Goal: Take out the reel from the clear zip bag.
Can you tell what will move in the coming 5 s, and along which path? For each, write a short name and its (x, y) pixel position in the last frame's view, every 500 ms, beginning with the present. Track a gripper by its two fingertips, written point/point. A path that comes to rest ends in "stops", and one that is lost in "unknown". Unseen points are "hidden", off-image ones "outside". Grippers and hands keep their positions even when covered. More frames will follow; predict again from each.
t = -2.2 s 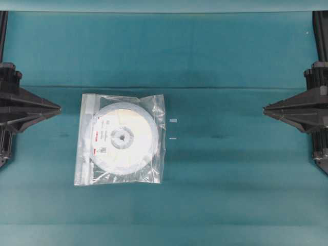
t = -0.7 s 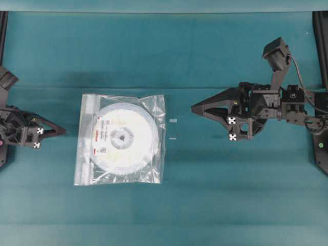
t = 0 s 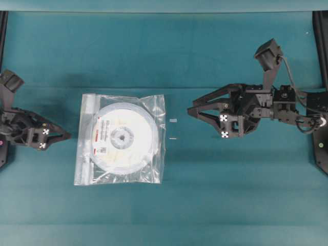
left gripper: (71, 135)/(71, 136) (86, 134)/(86, 136) (88, 134)/(89, 135) (88, 133)/(90, 134) (87, 131)/(87, 132) stops
right gripper: (193, 103)/(187, 111) (192, 103)/(187, 111) (192, 103)/(187, 111) (193, 105)/(187, 113) (193, 113)/(187, 120) (184, 131)/(181, 135) (172, 143)/(171, 145) (162, 137)/(160, 140) (156, 134)/(153, 136) (153, 134)/(150, 135) (152, 134)/(149, 135)

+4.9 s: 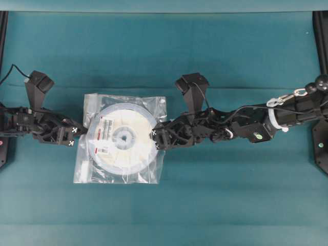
white component reel: (124, 138) (123, 138) (122, 140) (124, 141) (139, 142) (153, 143) (167, 144) (182, 144) (197, 144) (206, 144) (206, 144)
right gripper: (153, 134)/(150, 135) (149, 133)/(146, 134) (151, 134)/(148, 134) (155, 135)/(154, 135) (169, 136)/(168, 136) (183, 137)/(182, 138) (198, 138)/(197, 138) (213, 137)/(212, 137) (228, 136)/(227, 137) (237, 136)/(236, 136) (237, 136)/(235, 136)

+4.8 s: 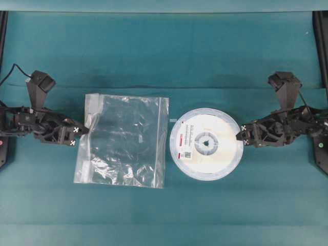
left gripper: (89, 130)/(89, 131) (89, 130)/(89, 131) (89, 130)/(89, 131) (89, 130)/(89, 131) (87, 129)/(87, 130) (84, 128)/(84, 130) (82, 128)/(82, 129) (73, 123)/(72, 132) (64, 118)/(63, 135) (56, 113)/(54, 137) (52, 109)/(50, 134)
right gripper: (237, 136)/(236, 136) (236, 135)/(233, 136) (234, 135)/(231, 136) (232, 135)/(228, 135) (230, 134)/(227, 135) (229, 133)/(225, 134) (227, 132)/(224, 134) (224, 127)/(222, 138) (222, 122)/(221, 143) (221, 117)/(221, 145) (227, 112)/(229, 141)

